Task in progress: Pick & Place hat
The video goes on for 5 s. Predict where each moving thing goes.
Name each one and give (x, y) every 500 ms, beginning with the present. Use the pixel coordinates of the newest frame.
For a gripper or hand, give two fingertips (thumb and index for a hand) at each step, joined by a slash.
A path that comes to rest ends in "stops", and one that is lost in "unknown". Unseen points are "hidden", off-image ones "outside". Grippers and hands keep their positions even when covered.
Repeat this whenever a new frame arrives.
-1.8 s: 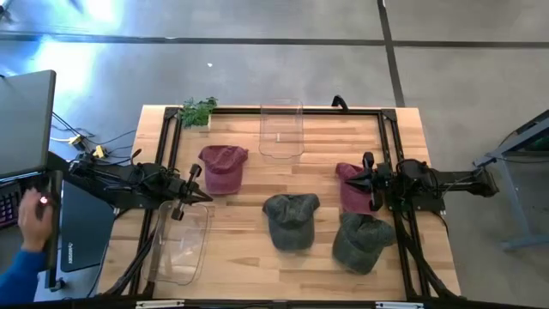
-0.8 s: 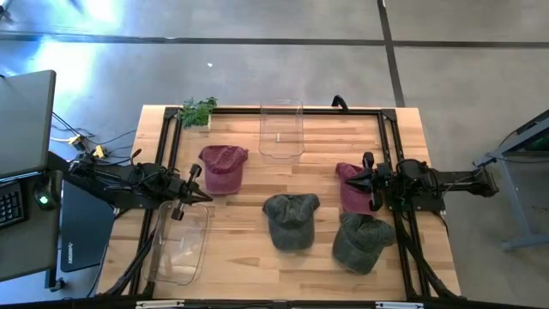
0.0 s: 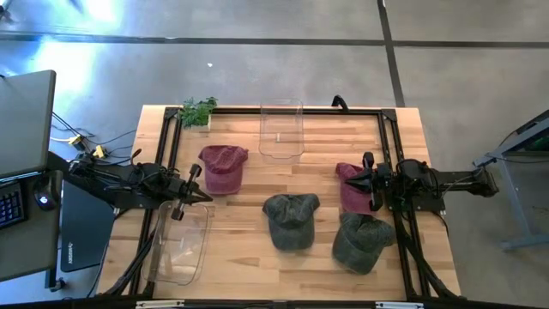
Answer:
robot's left gripper: (212, 201)/(212, 201) (212, 188)/(212, 188) (229, 163)/(229, 163) (280, 177)/(280, 177) (282, 183)/(287, 192) (281, 193)/(286, 201) (290, 203)/(290, 204) (294, 192)/(294, 193) (290, 193)/(293, 200) (292, 204)/(293, 206) (292, 198)/(292, 199)

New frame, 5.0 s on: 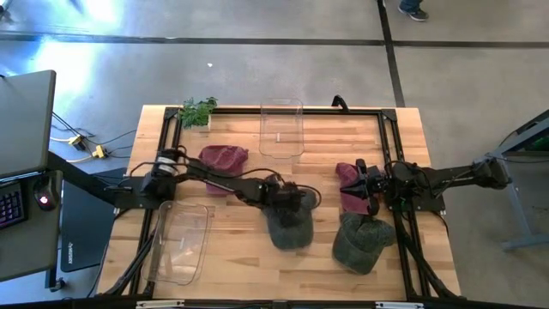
dark green cap: (290, 219) (293, 221) (295, 223) (296, 225) (291, 215) (277, 153) (278, 118) (279, 114) stops
human hand: outside outside outside outside outside outside (319, 305)/(311, 294) (318, 297)/(309, 283) (322, 294)/(314, 276) (332, 298)/(326, 279) (342, 306)/(345, 293)
robot's left gripper: (292, 198)/(292, 199) (296, 199)/(296, 200) (300, 211)/(300, 211) (299, 213)/(299, 213) (288, 213)/(289, 218) (243, 195)/(248, 200) (231, 187)/(236, 192) stops
robot's right gripper: (339, 191)/(339, 190) (330, 197)/(330, 196) (308, 205)/(307, 194) (306, 222)/(302, 212) (298, 210)/(298, 209) (284, 146)/(284, 145) (282, 108)/(282, 108) (282, 108)/(282, 108) (284, 104)/(282, 95) (290, 97)/(290, 84) (306, 112)/(306, 110)

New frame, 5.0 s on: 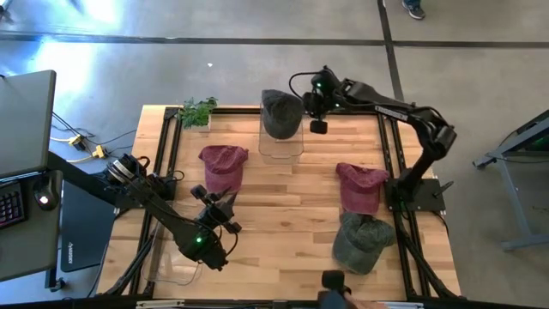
maroon cap: (223, 169) (223, 169) (223, 169) (223, 169) (223, 169) (224, 169) (230, 167) (248, 179) (263, 188) (265, 187) (271, 191)
human hand: (342, 306)/(345, 293) (339, 294)/(333, 280) outside outside outside outside outside outside outside outside outside
robot's left gripper: (231, 188)/(236, 193) (230, 189)/(235, 194) (227, 164)/(229, 167) (221, 143)/(227, 149) (223, 146)/(231, 153) (223, 153)/(229, 158) (228, 151)/(229, 151) (248, 154)/(249, 154) (263, 175)/(263, 175) (267, 176)/(267, 176) (265, 175)/(268, 185)
robot's right gripper: (306, 112)/(306, 110) (306, 93)/(307, 92) (289, 154)/(289, 153) (297, 193)/(297, 193) (298, 197)/(298, 197) (298, 197)/(298, 197) (298, 197)/(298, 196) (296, 198)/(296, 197) (289, 190)/(289, 173) (278, 190)/(278, 178) (280, 191)/(280, 190)

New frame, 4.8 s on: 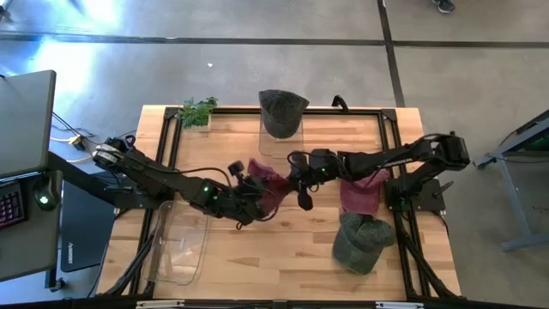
maroon cap: (267, 187) (274, 195) (280, 202) (291, 208) (293, 204) (295, 211) (295, 212) (294, 211) (292, 211) (286, 210) (280, 209)
robot's left gripper: (267, 179)/(268, 181) (276, 174)/(277, 194) (286, 182)/(280, 201) (290, 185)/(284, 204) (298, 190)/(289, 209) (303, 192)/(294, 210) (301, 204)/(288, 220) (305, 199)/(294, 215) (302, 201)/(294, 214) (299, 204)/(293, 214) (291, 207)/(290, 208)
robot's right gripper: (278, 188)/(278, 187) (282, 198)/(282, 198) (287, 209)/(286, 208) (290, 208)/(290, 208) (298, 204)/(298, 203) (301, 209)/(301, 209) (301, 207)/(301, 206) (300, 202)/(300, 201) (302, 205)/(301, 204) (301, 204)/(300, 203) (305, 191)/(303, 183)

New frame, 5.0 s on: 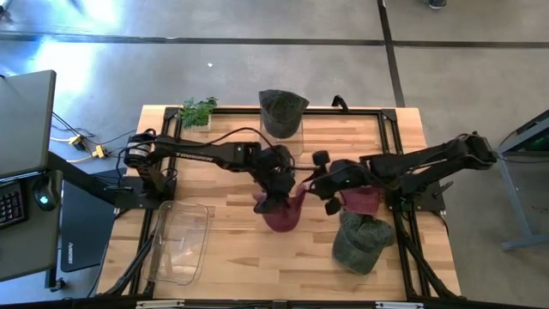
maroon cap: (280, 209) (256, 188) (237, 210) (217, 226) (194, 222) (183, 221) stops
robot's left gripper: (291, 207)/(290, 208) (261, 200)/(261, 200) (238, 223)/(238, 223) (215, 229)/(215, 229) (189, 224)/(189, 224) (187, 219)/(187, 219) (189, 211)/(188, 213) (195, 200)/(193, 211) (192, 204)/(193, 210) (233, 214)/(234, 216) (299, 226)/(299, 227)
robot's right gripper: (305, 191)/(303, 183) (315, 203)/(313, 194) (311, 204)/(310, 196) (310, 208)/(308, 199) (308, 209)/(306, 200) (306, 209)/(304, 200) (306, 209)/(304, 200) (306, 209)/(304, 200) (306, 209)/(304, 200) (312, 211)/(310, 202) (335, 208)/(335, 200)

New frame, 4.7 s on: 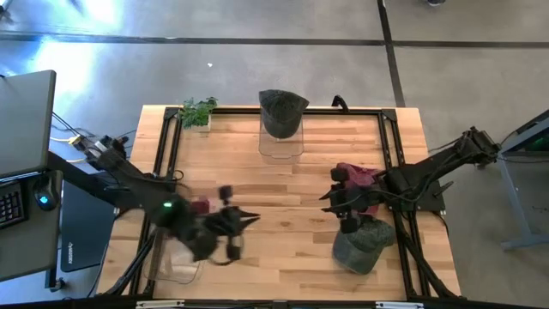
dark green cap: (362, 242) (362, 242) (362, 242) (345, 255) (333, 261) (332, 262) (332, 262) (332, 262) (331, 260) (329, 259) (327, 257)
robot's left gripper: (260, 217)/(260, 218) (310, 217)/(310, 218) (312, 224)/(312, 225) (308, 249)/(308, 251) (308, 252)/(308, 253) (318, 236)/(318, 241) (318, 236)/(318, 244) (321, 239)/(321, 247) (333, 239)/(331, 246) (330, 240)/(328, 248) (321, 234)/(321, 241)
robot's right gripper: (322, 208)/(321, 200) (340, 214)/(339, 206) (366, 237)/(367, 231) (346, 251)/(346, 251) (327, 249)/(327, 249) (347, 238)/(347, 230) (339, 248)/(340, 243) (333, 245)/(333, 244) (354, 251)/(354, 247) (349, 249)/(350, 239) (349, 252)/(349, 243)

